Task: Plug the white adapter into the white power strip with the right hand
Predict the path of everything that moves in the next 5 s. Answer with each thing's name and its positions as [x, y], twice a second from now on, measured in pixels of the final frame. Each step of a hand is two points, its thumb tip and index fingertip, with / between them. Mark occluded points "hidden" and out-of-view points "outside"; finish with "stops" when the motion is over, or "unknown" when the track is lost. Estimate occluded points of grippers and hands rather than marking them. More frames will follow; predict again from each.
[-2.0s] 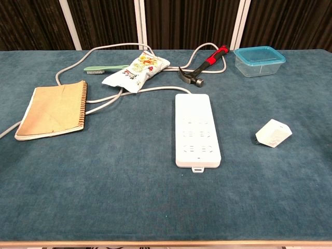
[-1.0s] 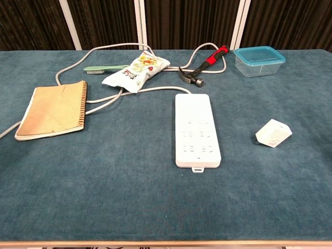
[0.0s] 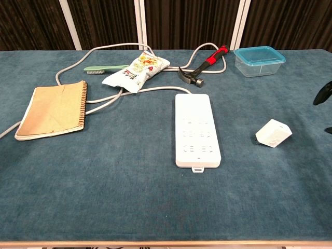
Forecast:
white adapter: [273, 133] [273, 133] [273, 133] [270, 134] [261, 112] [242, 99] [216, 99] [210, 99] [211, 103] [214, 106] [214, 108]
robot hand: [325, 130]/[314, 104] [299, 137]/[291, 115] [281, 140]/[276, 123] [274, 140]/[274, 124] [266, 117]/[266, 101] [247, 102]/[245, 88] [220, 102]/[218, 88] [213, 101]/[212, 88] [215, 105]/[213, 92] [218, 108]/[216, 94] [218, 110]/[217, 96]

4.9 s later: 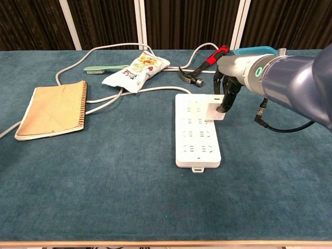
white adapter: [215, 107] [213, 108] [211, 111] [209, 113] [206, 113] [202, 114] stops
white power strip: [197, 131] [197, 131] [197, 131] [196, 131] [193, 132] [186, 133] [183, 133] stops
robot hand: [218, 109]/[217, 96] [216, 111]/[215, 97] [214, 114]/[213, 100] [212, 116]/[211, 101] [210, 118]/[208, 101] [203, 116]/[196, 87] [202, 92]/[199, 72] [206, 75]/[208, 65] [191, 61]/[198, 62] [173, 64]/[184, 72] [167, 78]/[176, 85]

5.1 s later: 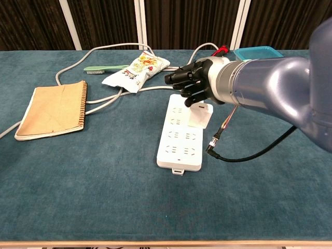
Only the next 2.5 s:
robot hand: [166, 80]/[175, 87] [165, 87]/[175, 93] [162, 86]/[172, 92] [163, 85]/[173, 92] [165, 83]/[174, 90] [165, 72]/[175, 78]

